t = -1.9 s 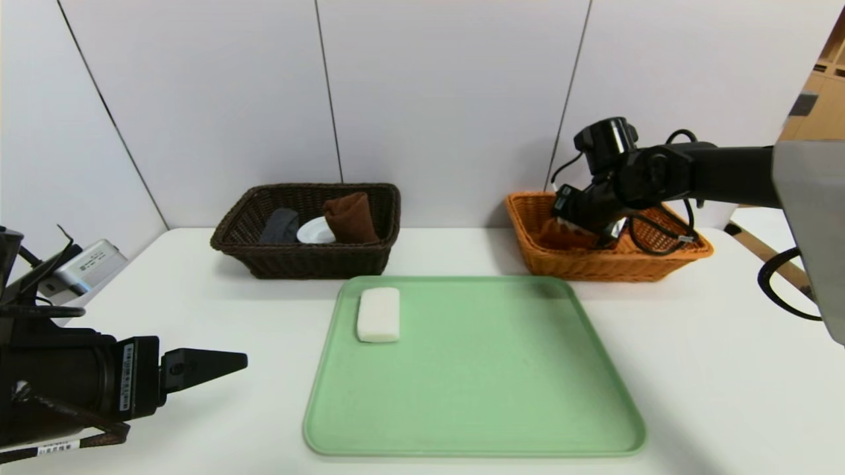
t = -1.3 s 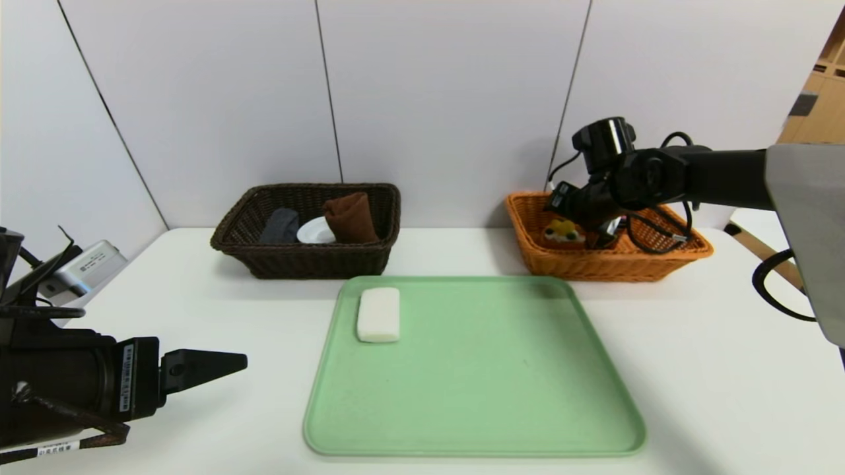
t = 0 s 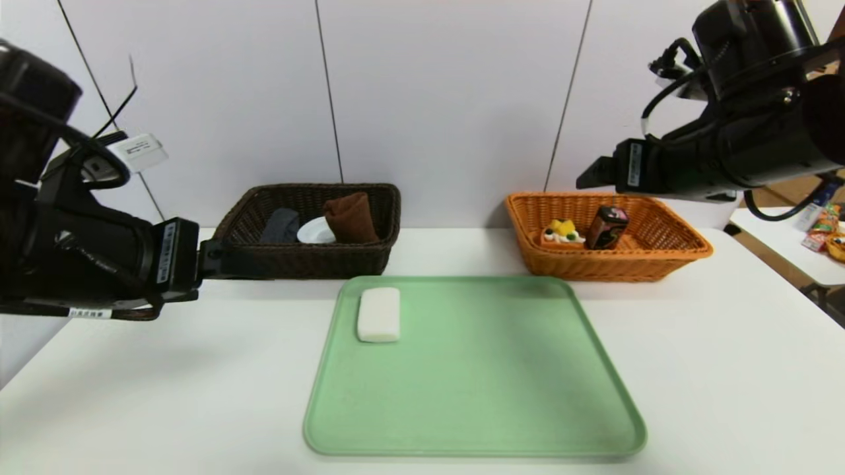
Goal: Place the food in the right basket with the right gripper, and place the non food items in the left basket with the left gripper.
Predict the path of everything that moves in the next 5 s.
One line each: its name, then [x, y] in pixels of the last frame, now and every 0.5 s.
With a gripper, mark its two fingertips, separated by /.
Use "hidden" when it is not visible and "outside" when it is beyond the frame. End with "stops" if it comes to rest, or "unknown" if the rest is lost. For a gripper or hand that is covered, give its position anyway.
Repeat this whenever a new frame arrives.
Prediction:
white soap bar: [379, 314] [379, 314] [379, 314] [379, 314] [379, 314] [379, 314] [381, 316] [370, 272] [355, 211] [304, 179] [271, 187]
robot's left gripper: [191, 295]/[266, 275] [276, 295]/[354, 295] [346, 307]/[413, 308] [351, 314]/[413, 311] [351, 312]/[411, 309] [357, 316]/[405, 314] [364, 317]/[398, 315] [399, 310]/[435, 304] [376, 233]/[413, 218] [278, 173]/[310, 153] [250, 199]/[282, 185]
robot's right gripper: [592, 184]/[667, 190] [617, 238]/[699, 241] [618, 256]/[700, 258] [614, 264]/[694, 265] [616, 271]/[696, 272] [619, 273]/[700, 274] [621, 272]/[703, 272] stops

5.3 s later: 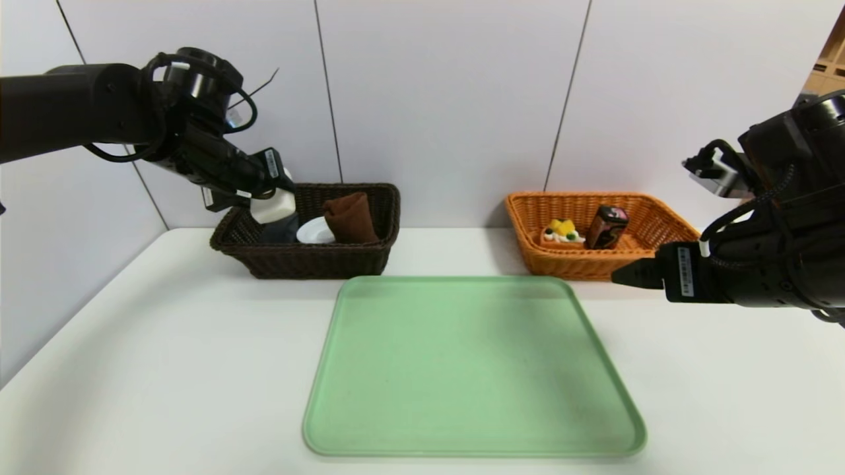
white soap bar: [273, 201] [278, 209] [299, 227] stops
robot's left gripper: [258, 203]/[288, 191] [266, 209]/[295, 198] [265, 217]/[303, 204] [245, 192]/[294, 175] [162, 161]/[234, 149] outside/[90, 162] outside outside outside outside outside
robot's right gripper: [626, 280]/[709, 281] [627, 283]/[710, 283] [630, 283]/[713, 283] [631, 255]/[714, 256] [687, 244]/[776, 229] [793, 249]/outside outside outside outside outside outside

